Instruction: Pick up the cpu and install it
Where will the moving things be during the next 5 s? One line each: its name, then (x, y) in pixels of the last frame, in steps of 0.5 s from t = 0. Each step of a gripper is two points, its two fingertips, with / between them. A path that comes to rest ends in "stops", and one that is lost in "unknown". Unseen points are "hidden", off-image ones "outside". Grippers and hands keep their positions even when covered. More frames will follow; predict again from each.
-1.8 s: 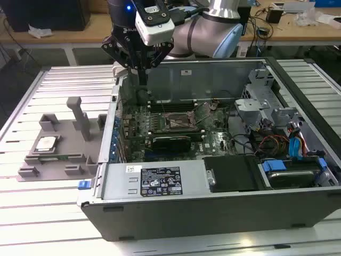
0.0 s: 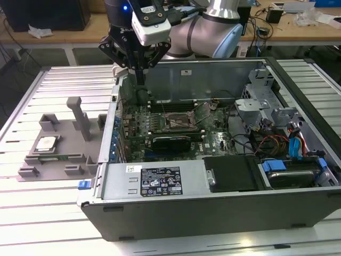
gripper: (142, 86)/(142, 86) (139, 86)/(139, 86) (136, 86)/(135, 86) (131, 86)/(131, 86) (126, 86)/(125, 86) (119, 86)/(119, 86) (114, 86)/(114, 86) (109, 85)/(109, 85) (103, 85)/(102, 85) (97, 85)/(97, 85) (92, 85)/(92, 85)

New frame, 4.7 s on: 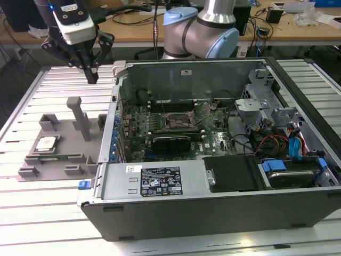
gripper: (95, 85)/(95, 85) (90, 85)/(90, 85) (83, 85)/(83, 85) (76, 85)/(76, 85) (68, 85)/(68, 85) (56, 86)/(56, 86) (46, 88)/(46, 88) (45, 93)/(44, 93) (45, 97)/(45, 97) (44, 98)/(44, 98) (41, 99)/(40, 99)

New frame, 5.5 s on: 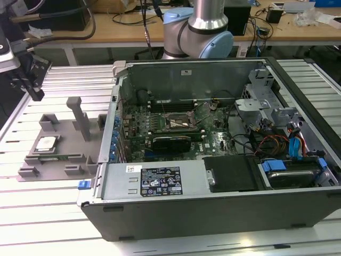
gripper: (41, 101)/(41, 101) (39, 106)/(39, 106) (40, 108)/(39, 108) (40, 108)/(40, 108) (40, 108)/(40, 108) (40, 108)/(40, 108) (39, 108)/(39, 108) (38, 109)/(38, 109) (37, 110)/(37, 110) (37, 112)/(36, 112) (37, 114)/(37, 114)

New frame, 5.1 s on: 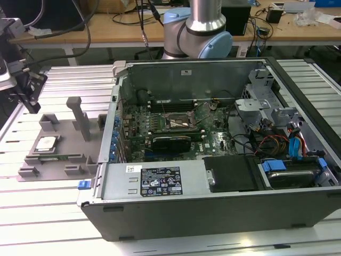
gripper: (37, 114)/(37, 114) (38, 116)/(38, 116) (39, 119)/(39, 119) (40, 122)/(40, 122) (41, 126)/(40, 126) (40, 128)/(40, 128) (40, 130)/(39, 130) (40, 133)/(39, 133) (40, 135)/(40, 135) (42, 138)/(41, 138) (44, 141)/(43, 141)

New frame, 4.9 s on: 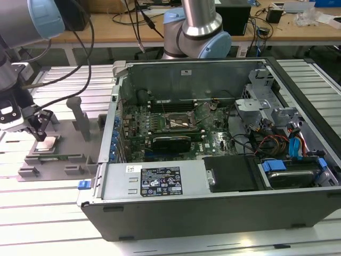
gripper: (43, 141)/(43, 141) (45, 143)/(44, 143) (45, 143)/(44, 143) (49, 142)/(40, 143) (52, 142)/(36, 142) (54, 143)/(35, 144) (55, 144)/(36, 145) stops

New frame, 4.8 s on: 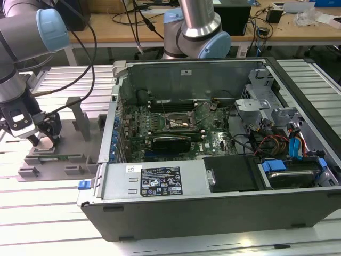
square silver CPU chip: (46, 143) (46, 143) (46, 143) (46, 143) (46, 143) (45, 142) (44, 141) (41, 138) (39, 134) (35, 128) (30, 120)
gripper: (57, 144)/(39, 145) (57, 144)/(39, 146) (57, 145)/(39, 146) (56, 145)/(40, 146) (56, 145)/(40, 146) (55, 143)/(39, 144) (55, 142)/(38, 143) (53, 140)/(36, 141) (51, 137)/(34, 138) (48, 131)/(30, 132) (43, 122)/(25, 124)

